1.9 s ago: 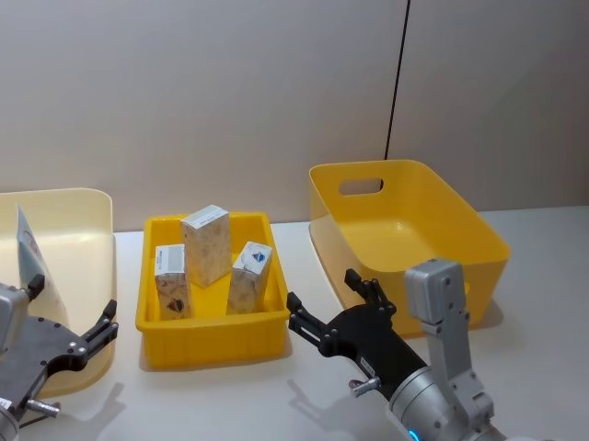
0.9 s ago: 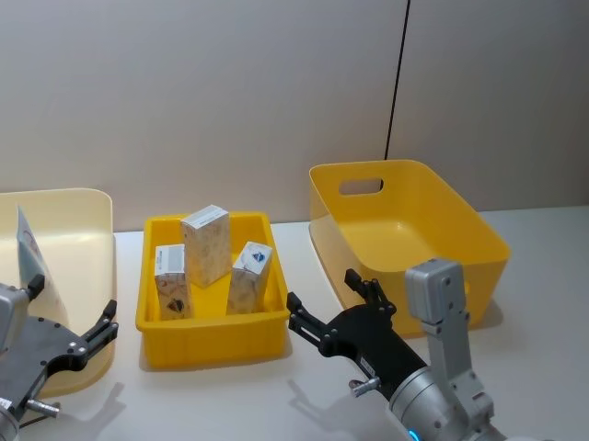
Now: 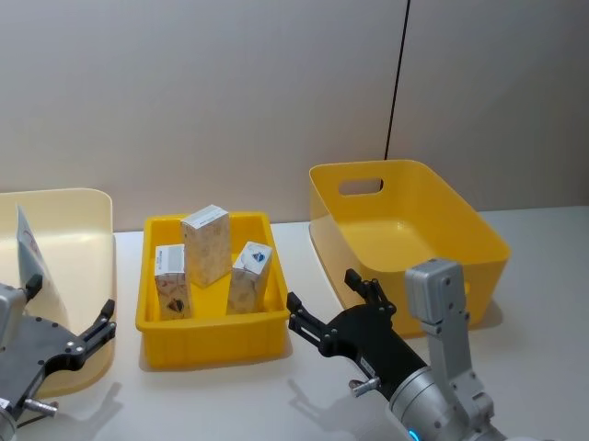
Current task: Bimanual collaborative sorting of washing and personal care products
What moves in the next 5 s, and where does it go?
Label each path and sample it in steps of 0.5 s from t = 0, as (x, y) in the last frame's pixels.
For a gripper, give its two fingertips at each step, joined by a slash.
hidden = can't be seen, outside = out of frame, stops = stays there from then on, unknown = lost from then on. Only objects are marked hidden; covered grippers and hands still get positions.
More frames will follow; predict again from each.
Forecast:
blue and white cleanser tube: (40, 281) (40, 281) (40, 281) (40, 281) (40, 281) (43, 277) (47, 271) (52, 265) (64, 241) (79, 213) (98, 213)
left gripper: (37, 277)/(110, 303) (8, 279)/(82, 298) (0, 267)/(67, 281) (0, 258)/(68, 263) (4, 249)/(73, 251) (16, 248)/(68, 246) (25, 243)/(63, 241) (33, 236)/(57, 235) (46, 213)/(67, 213) (60, 186)/(81, 188) (81, 186)/(102, 191)

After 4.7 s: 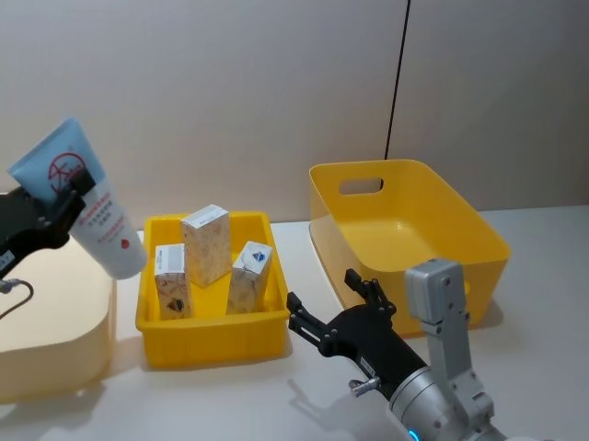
blue and white cleanser tube: (85, 201) (108, 221) (131, 240) (145, 252) (145, 252) (145, 252) (145, 252) (145, 252) (145, 253) (142, 255) (140, 256)
left gripper: (65, 175)/(87, 178) (92, 194)/(112, 199) (118, 214)/(137, 219) (135, 226)/(152, 232) stops
right gripper: (292, 297)/(350, 274) (292, 297)/(350, 274) (292, 297)/(350, 274) (288, 297)/(346, 273) (255, 300)/(313, 271) (204, 302)/(263, 266) (168, 301)/(227, 261) (143, 298)/(203, 254) (121, 298)/(183, 252) (109, 301)/(171, 255) (108, 301)/(168, 256)

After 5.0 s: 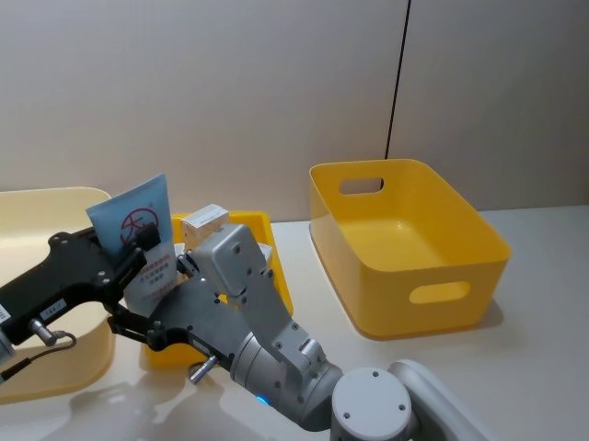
blue and white cleanser tube: (140, 256) (141, 258) (144, 258) (148, 257) (197, 247) (276, 229) (364, 176) (413, 137) (416, 151) (419, 164) (421, 184)
left gripper: (135, 226)/(154, 233) (134, 225)/(155, 234) (129, 219)/(162, 239) (124, 213)/(169, 244) stops
right gripper: (108, 301)/(168, 256) (117, 292)/(159, 261) (123, 291)/(165, 261) (128, 291)/(171, 262) (176, 273)/(219, 252) (250, 245)/(296, 234) (333, 187)/(383, 185) (382, 143)/(433, 147) (389, 159)/(435, 161) (396, 174)/(437, 175) (400, 188)/(442, 188)

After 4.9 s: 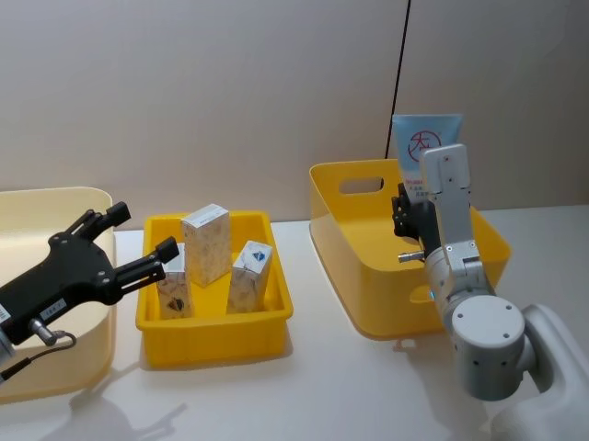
blue and white cleanser tube: (421, 175) (421, 218) (422, 240) (423, 244) (426, 247) stops
left gripper: (123, 210)/(172, 246) (123, 210)/(172, 246) (123, 210)/(172, 246) (123, 210)/(172, 246) (123, 210)/(172, 246) (123, 210)/(172, 246) (118, 219)/(170, 253) (103, 239)/(160, 270) (79, 259)/(143, 288) (56, 272)/(125, 298) (40, 278)/(112, 304)
right gripper: (402, 186)/(439, 186) (393, 196)/(453, 193) (389, 200)/(462, 197) (391, 195)/(468, 191) (399, 171)/(475, 170) (396, 146)/(472, 146) (382, 150)/(456, 147) (351, 195)/(418, 183) (312, 260)/(373, 240) (294, 291)/(353, 269) (292, 297)/(350, 274)

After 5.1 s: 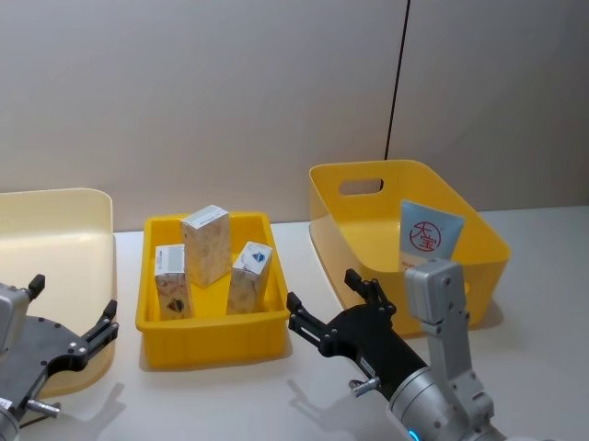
small patterned carton with blue logo: (249, 280) (249, 280) (249, 280) (249, 280) (249, 280) (249, 280) (249, 280) (248, 279) (245, 274) (241, 266) (238, 233)
right gripper: (292, 297)/(350, 274) (289, 297)/(347, 273) (263, 297)/(321, 271) (242, 294)/(301, 269) (227, 289)/(286, 268) (219, 282)/(278, 267) (217, 275)/(277, 262) (217, 269)/(275, 257) (225, 264)/(262, 256) (224, 258)/(256, 250) (221, 230)/(254, 222)

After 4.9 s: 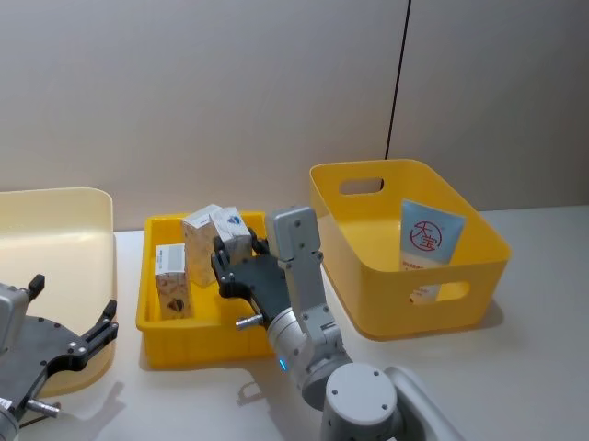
blue and white cleanser tube: (427, 249) (427, 249) (427, 249) (427, 249) (427, 249) (427, 249) (417, 248) (404, 247) (394, 248) (385, 250) (344, 250)
small patterned carton with blue logo: (234, 244) (254, 189) (329, 132) (420, 105) (464, 126) (497, 156) (486, 175) (464, 190) (451, 201) (421, 257) (416, 269)
deep yellow basket with handle slots: (407, 248) (407, 248) (407, 248) (407, 248) (406, 248) (406, 248) (400, 247) (392, 246) (384, 245) (375, 244) (379, 246)
right gripper: (217, 241)/(249, 232) (238, 187)/(272, 178) (312, 132)/(349, 123) (404, 104)/(445, 97) (449, 123)/(489, 117) (481, 151)/(521, 147) (471, 168)/(509, 164) (450, 183)/(486, 179) (437, 192)/(472, 188) (426, 196)/(478, 191) (418, 216)/(481, 212)

